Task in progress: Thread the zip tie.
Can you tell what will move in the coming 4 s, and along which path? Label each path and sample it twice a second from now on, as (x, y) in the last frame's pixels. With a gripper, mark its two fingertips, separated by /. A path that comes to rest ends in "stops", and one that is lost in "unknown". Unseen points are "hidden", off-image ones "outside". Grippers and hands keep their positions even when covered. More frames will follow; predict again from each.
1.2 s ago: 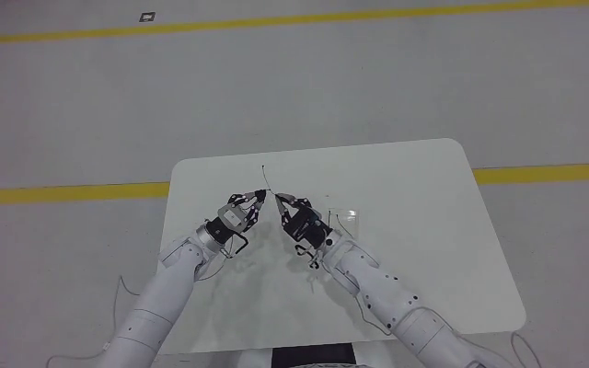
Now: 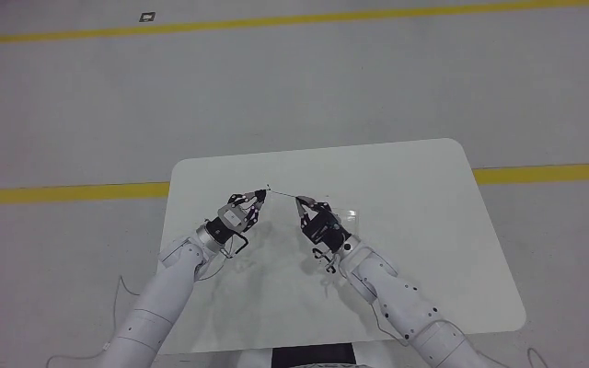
thin black zip tie: (280, 193) (279, 197) (279, 201) (280, 202) (282, 206) (278, 212) (278, 214) (281, 215) (284, 214)
robot's left gripper: (267, 191)/(267, 190) (267, 191)/(267, 190) (267, 191)/(267, 190) (267, 191)/(267, 190) (270, 193)/(270, 193) (265, 200)/(265, 200) (269, 206)/(269, 205) (274, 201)/(274, 201) (275, 203)/(275, 202)
robot's right gripper: (295, 198)/(296, 197) (299, 198)/(299, 198) (303, 199)/(304, 199) (309, 201)/(310, 200) (299, 216)/(336, 185) (311, 207)/(345, 186) (340, 179)/(360, 183) stops

